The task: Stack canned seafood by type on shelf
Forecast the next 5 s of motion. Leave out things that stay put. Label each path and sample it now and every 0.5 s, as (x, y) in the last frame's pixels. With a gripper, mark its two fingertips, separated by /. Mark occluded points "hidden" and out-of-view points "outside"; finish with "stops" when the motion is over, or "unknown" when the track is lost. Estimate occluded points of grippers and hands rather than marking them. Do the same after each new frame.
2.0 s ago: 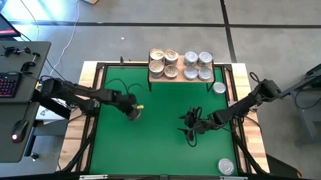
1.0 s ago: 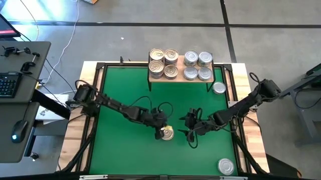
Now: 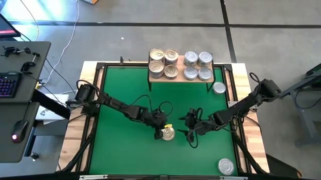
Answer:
gold-lidded can with pink label: (168, 134) (169, 130) (167, 128) (167, 128) (166, 128) (166, 124) (170, 101) (171, 72) (171, 70) stops
robot's left gripper: (167, 127)/(167, 127) (166, 125)/(166, 125) (165, 124)/(165, 124) (166, 124)/(166, 124) (164, 122)/(164, 122) (151, 119)/(151, 119) (148, 121)/(148, 121) (151, 121)/(151, 121) stops
robot's right gripper: (177, 130)/(178, 120) (177, 137)/(177, 127) (176, 135)/(175, 125) (169, 131)/(167, 121) (169, 133)/(165, 123) (166, 131)/(164, 125) (171, 103)/(171, 98) (170, 77)/(170, 72) (170, 76)/(171, 69) (170, 77)/(171, 69) (186, 111)/(186, 102)

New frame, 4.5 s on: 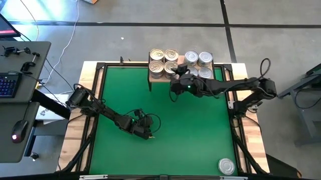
silver can: (219, 89) (219, 89) (219, 89) (219, 89) (219, 89) (219, 89) (219, 89) (219, 87) hidden hidden (178, 120)
robot's left gripper: (151, 121)/(151, 121) (153, 122)/(153, 122) (157, 123)/(157, 123) (157, 122)/(157, 122) (158, 123)/(158, 123) (157, 123)/(157, 123) (157, 123)/(157, 123) (157, 123)/(157, 123) (157, 124)/(157, 124) (158, 124)/(158, 124) (168, 129)/(168, 129)
robot's right gripper: (170, 77)/(171, 69) (186, 111)/(186, 102) (213, 108)/(214, 106) (216, 97)/(216, 97) (218, 96)/(218, 96) (216, 97)/(216, 97) (221, 89)/(221, 89) (220, 91)/(220, 91) (216, 96)/(216, 96) (205, 109)/(205, 109) (174, 126)/(174, 126)

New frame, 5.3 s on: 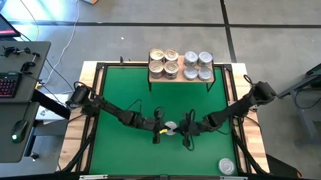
silver can: (171, 128) (171, 128) (171, 128) (171, 128) (171, 128) (171, 126) (170, 115) (168, 103) (167, 102) (167, 110) (168, 123)
robot's left gripper: (171, 129)/(171, 129) (169, 124)/(169, 124) (170, 125)/(170, 125) (172, 122)/(172, 122) (171, 122)/(171, 122) (171, 123)/(171, 123) (167, 122)/(167, 122) (167, 122)/(167, 122) (170, 107)/(170, 107) (169, 106)/(169, 106) (170, 122)/(170, 122)
robot's right gripper: (173, 130)/(173, 130) (177, 133)/(177, 133) (177, 133)/(177, 133) (177, 133)/(177, 133) (177, 133)/(177, 133) (177, 133)/(177, 133) (177, 133)/(177, 133) (176, 125)/(177, 121) (176, 122)/(178, 114) (179, 127)/(180, 121) (179, 129)/(181, 122)

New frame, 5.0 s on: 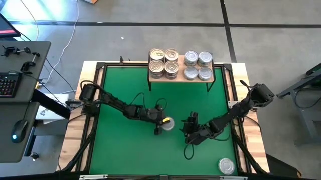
robot's right gripper: (179, 129)/(181, 122) (179, 129)/(180, 122) (173, 132)/(173, 125) (172, 133)/(172, 126) (172, 134)/(172, 127) (172, 134)/(172, 127) (173, 135)/(172, 128) (177, 137)/(177, 130) stops

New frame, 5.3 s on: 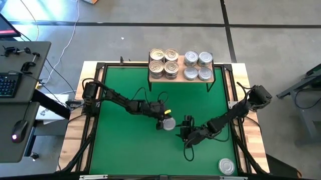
silver can: (169, 123) (169, 123) (173, 112) (177, 100) (172, 107) (169, 112) (167, 116) (166, 120) (166, 120) (166, 122) (166, 123)
robot's left gripper: (169, 118)/(169, 118) (169, 118)/(169, 118) (167, 116)/(167, 116) (168, 117)/(168, 117) (169, 113)/(169, 113) (169, 113)/(169, 113) (165, 114)/(165, 114) (164, 114)/(164, 114) (164, 115)/(164, 115) (163, 117)/(163, 117) (162, 119)/(162, 119)
robot's right gripper: (175, 134)/(176, 127) (175, 135)/(175, 127) (175, 133)/(175, 125) (180, 116)/(182, 110) (172, 117)/(172, 110) (172, 134)/(171, 127) (172, 134)/(172, 127) (172, 134)/(171, 127) (175, 132)/(175, 125) stops

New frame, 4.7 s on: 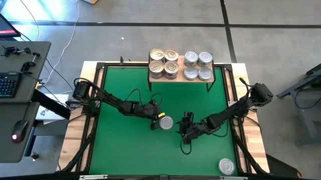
silver can: (166, 123) (167, 124) (167, 125) (166, 128) (164, 129) (162, 129) (160, 127) (156, 122) stops
robot's left gripper: (162, 118)/(162, 118) (162, 121)/(162, 121) (161, 124)/(161, 124) (159, 128)/(159, 128) (159, 127)/(159, 127) (160, 127)/(160, 127) (161, 125)/(161, 125) (155, 118)/(155, 118) stops
robot's right gripper: (175, 131)/(176, 124) (175, 131)/(176, 124) (175, 131)/(176, 124) (173, 133)/(174, 126) (166, 135)/(167, 125) (165, 133)/(167, 124) (164, 130)/(166, 122) (161, 127)/(164, 119) (162, 129)/(164, 120) (163, 130)/(164, 122) (164, 132)/(165, 123)

